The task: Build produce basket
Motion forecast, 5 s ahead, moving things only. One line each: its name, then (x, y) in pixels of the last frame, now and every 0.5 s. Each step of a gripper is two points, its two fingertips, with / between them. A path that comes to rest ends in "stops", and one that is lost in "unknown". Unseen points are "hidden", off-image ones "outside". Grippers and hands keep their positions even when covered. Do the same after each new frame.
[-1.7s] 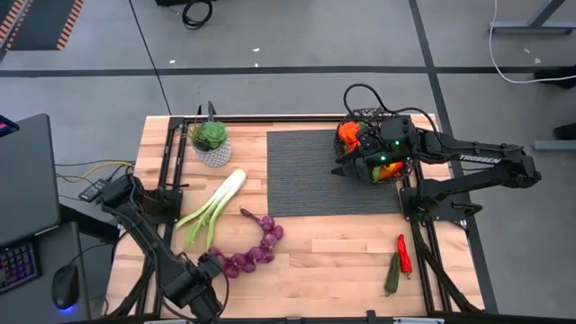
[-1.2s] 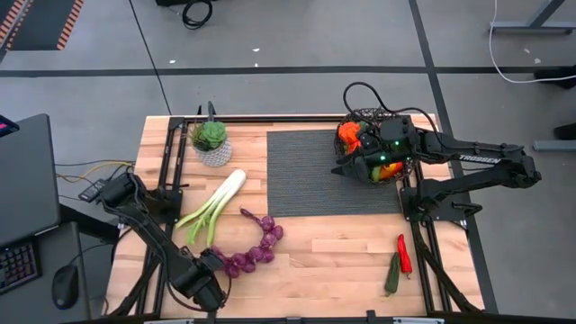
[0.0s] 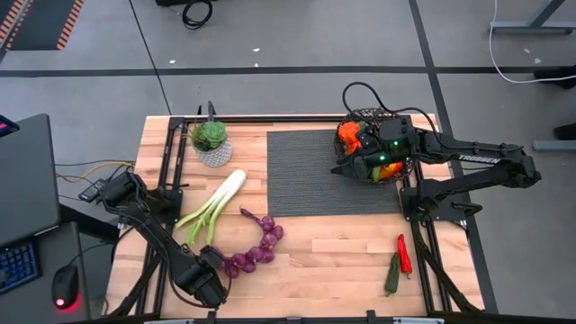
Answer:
yellow-green pear: hidden hidden hidden hidden (209, 292) hidden hidden hidden (249, 248) (271, 222) (288, 193)
robot's left gripper: (189, 269)/(200, 285) (192, 276)/(202, 294) (192, 275)/(204, 294) (196, 277)/(208, 297) (205, 276)/(217, 295) (208, 274)/(220, 292) (207, 274)/(219, 292) (205, 280)/(216, 294) (227, 260)/(241, 268) (272, 211)/(282, 213) (288, 178)/(295, 188)

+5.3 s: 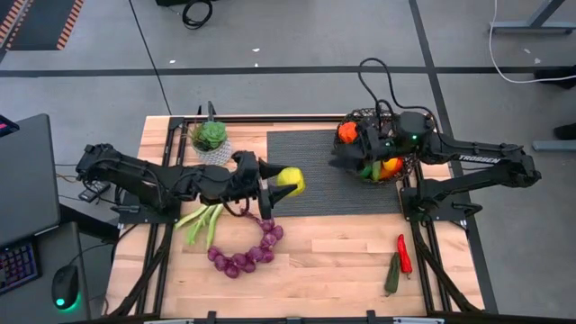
yellow-green pear: (291, 182) (291, 173) (290, 174) (290, 177) (290, 182) (290, 186) (290, 187) (289, 191) stops
robot's right gripper: (332, 153)/(328, 163) (313, 165)/(311, 176) (300, 170)/(297, 181) (297, 174)/(295, 183) (294, 175)/(293, 185) (291, 172)/(291, 181) (291, 172)/(290, 179) (292, 180)/(291, 185) (294, 180)/(291, 188) (295, 183)/(292, 191) (293, 187)/(293, 195)

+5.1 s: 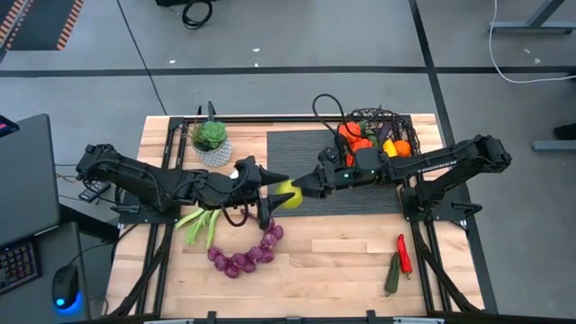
yellow-green pear: (289, 194) (288, 194) (288, 193) (287, 191) (287, 168) (312, 128) (355, 113) (373, 121) (376, 134) (372, 132) (368, 131)
robot's left gripper: (289, 175)/(295, 190) (291, 179)/(293, 185) (292, 182)/(292, 182) (291, 175)/(292, 176) (271, 150)/(274, 157) (267, 166)/(270, 174) (264, 179)/(267, 190) (262, 154)/(268, 162) (251, 160)/(262, 174) (212, 180)/(227, 193) (213, 171)/(228, 183)
robot's right gripper: (293, 184)/(292, 192) (292, 184)/(292, 192) (291, 183)/(292, 190) (291, 181)/(292, 186) (290, 163)/(292, 167) (308, 125)/(315, 126) (356, 105)/(366, 106) (373, 115)/(386, 116) (373, 123)/(392, 121) (361, 132)/(377, 131) (355, 137)/(371, 137)

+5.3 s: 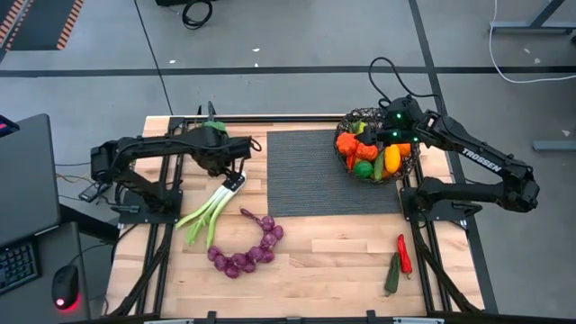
white and green leek bunch: (214, 205) (214, 205) (214, 205) (214, 205) (214, 205) (214, 205) (218, 208) (234, 195) (267, 183) (289, 176) (291, 176)
string of purple onions: (250, 248) (250, 248) (250, 248) (250, 248) (250, 248) (250, 248) (254, 250) (265, 251) stops
robot's left gripper: (214, 171)/(229, 183) (207, 184)/(222, 194) (213, 179)/(229, 188) (217, 178)/(234, 185) (220, 185)/(235, 194) (222, 189)/(236, 198) (230, 192)/(237, 196) (249, 177)/(255, 181) (285, 152)/(291, 156) (304, 154)/(308, 155) (306, 153)/(310, 154)
robot's right gripper: (355, 138)/(371, 137) (355, 138)/(371, 138) (355, 137)/(372, 137) (355, 137)/(372, 137) (355, 137)/(372, 137) (356, 137)/(372, 137) (355, 137)/(372, 137) (348, 132)/(361, 133) (340, 141)/(349, 139) (316, 135)/(320, 131) (302, 138)/(306, 133)

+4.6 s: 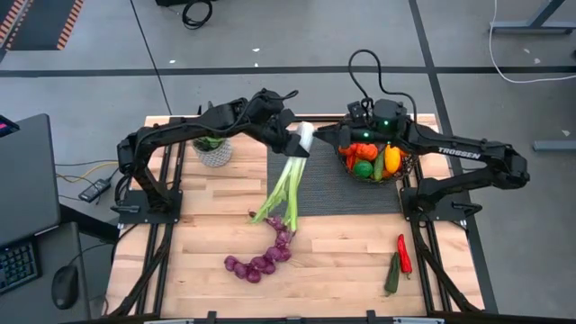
white and green leek bunch: (290, 176) (292, 176) (292, 176) (315, 167) (338, 159) (357, 154) (357, 157) (357, 159) (359, 157) (365, 151) (369, 146)
robot's left gripper: (304, 154)/(308, 155) (307, 156)/(311, 157) (307, 155)/(313, 158) (290, 135)/(297, 143) (273, 133)/(279, 142) (275, 142)/(281, 152) (273, 159)/(278, 170) (263, 164)/(271, 176) (250, 169)/(259, 181) (250, 169)/(260, 182) (249, 180)/(259, 193)
robot's right gripper: (314, 133)/(318, 129) (300, 136)/(303, 132) (302, 134)/(304, 132) (308, 130)/(309, 129) (350, 113)/(354, 113) (376, 122)/(382, 123) (377, 121)/(395, 123) (374, 118)/(393, 119) (362, 113)/(377, 115) (358, 134)/(374, 136) (369, 122)/(387, 122)

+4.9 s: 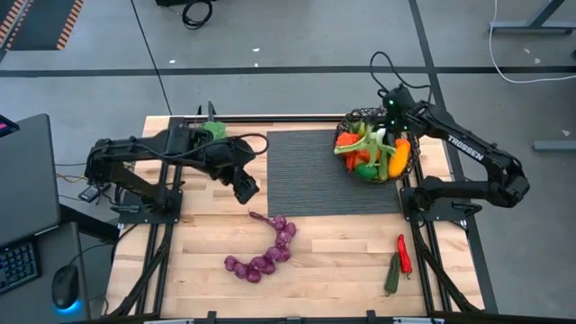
string of purple onions: (265, 251) (265, 251) (265, 251) (265, 251) (265, 251) (265, 251) (265, 251) (265, 251) (265, 249) (275, 249) (286, 251)
robot's left gripper: (249, 178)/(259, 191) (249, 181)/(259, 194) (249, 200)/(257, 214) (257, 222)/(267, 234) (263, 239)/(272, 250) (264, 245)/(273, 258) (263, 251)/(271, 265) (264, 253)/(272, 268) (267, 249)/(275, 264) (276, 248)/(281, 253) (300, 220)/(306, 227)
robot's right gripper: (368, 124)/(386, 123) (368, 104)/(383, 104) (353, 133)/(357, 130) (335, 157)/(340, 144) (340, 154)/(345, 139) (350, 164)/(353, 149) (348, 167)/(350, 155) (347, 165)/(350, 156) (353, 175)/(357, 164) (364, 181)/(367, 168) (365, 164)/(370, 153)

